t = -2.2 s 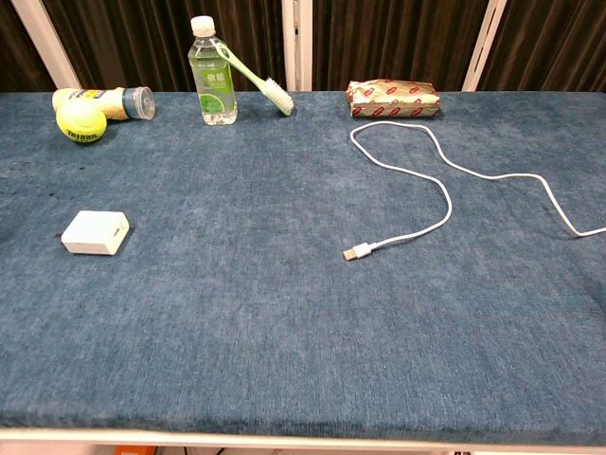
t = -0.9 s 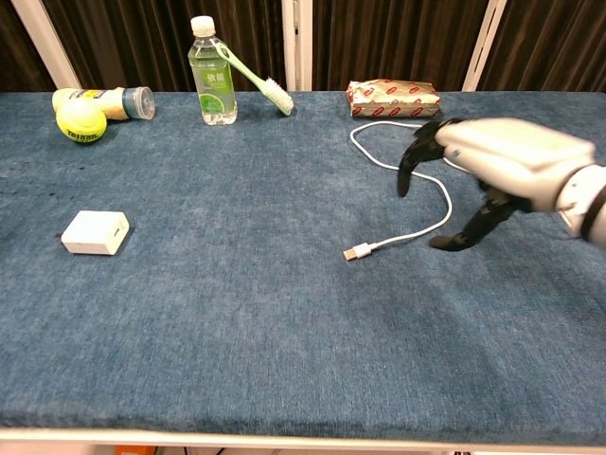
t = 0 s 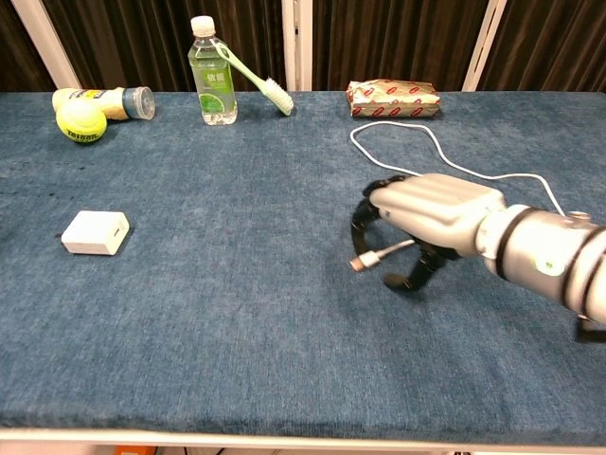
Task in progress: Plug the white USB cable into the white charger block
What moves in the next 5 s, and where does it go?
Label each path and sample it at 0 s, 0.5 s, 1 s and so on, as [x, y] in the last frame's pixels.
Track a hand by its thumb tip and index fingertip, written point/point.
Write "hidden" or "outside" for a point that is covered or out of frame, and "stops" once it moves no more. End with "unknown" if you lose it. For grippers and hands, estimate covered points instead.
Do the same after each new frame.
white USB cable: [454, 183] [461, 186] [464, 188] [464, 188] [464, 188] [467, 182] [475, 172] [482, 163] [489, 155] stops
left robot hand: outside outside outside outside outside outside outside outside [71, 254]/[140, 189] [76, 255]/[127, 209] [89, 247]/[131, 210]
right robot hand: [387, 281]/[363, 255] [429, 289]/[402, 271] [453, 288]/[424, 276] [446, 288]/[424, 278] [439, 287]/[424, 280] [447, 266]/[435, 258] [482, 229]/[472, 220] [515, 182]/[504, 171] [545, 134]/[535, 119] stops

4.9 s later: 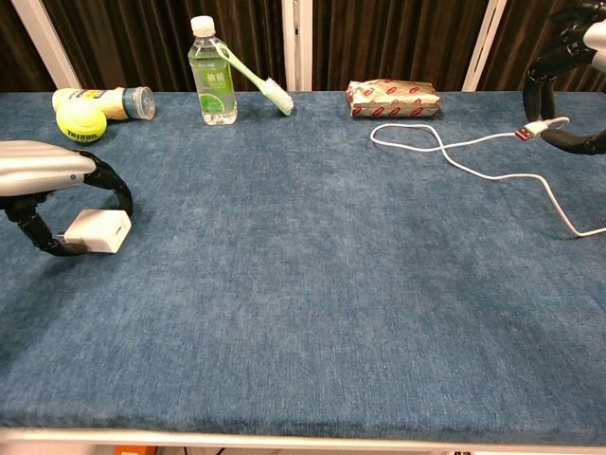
white charger block: [98, 230] [120, 216] [181, 183] [232, 152] [251, 138] [260, 131] [267, 130] stops
white USB cable: [489, 155] [486, 157] [470, 159] [456, 161] [450, 160] [444, 159] [441, 159] stops
left robot hand: [84, 249]/[129, 213] [110, 235]/[145, 195] [171, 202]/[203, 161] [229, 170]/[250, 130] [248, 154]/[264, 115] [258, 149]/[274, 110] [266, 147]/[282, 108] [268, 148]/[284, 109] stops
right robot hand: [544, 135]/[533, 120] [530, 136]/[520, 122] [448, 133]/[439, 119] [378, 138]/[370, 124] [349, 133]/[343, 119] [328, 132]/[324, 119] [316, 133]/[313, 119] [312, 133]/[307, 120] [310, 135]/[305, 122] [308, 136]/[305, 123] [302, 137]/[298, 124]

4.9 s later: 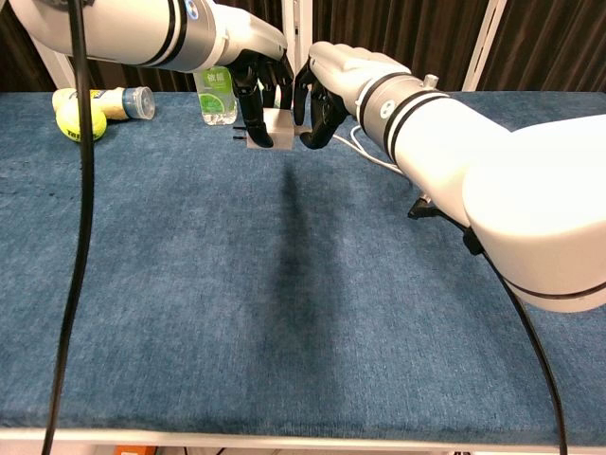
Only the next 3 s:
white charger block: [269, 129] [267, 129] [263, 126] [264, 127] [260, 130] [235, 154] [217, 200]
white USB cable: [438, 162] [437, 162] [437, 161] [437, 160] [436, 161] [425, 168] [416, 177]
left robot hand: [270, 144]/[286, 109] [269, 144]/[284, 110] [265, 142]/[280, 107] [266, 143]/[283, 108] [263, 147]/[281, 113] [234, 172]/[256, 133] [172, 176]/[208, 104]
right robot hand: [303, 137]/[299, 124] [303, 139]/[298, 123] [316, 143]/[308, 116] [316, 137]/[313, 127] [312, 137]/[309, 128] [383, 188]/[372, 119] [543, 145]/[530, 81]

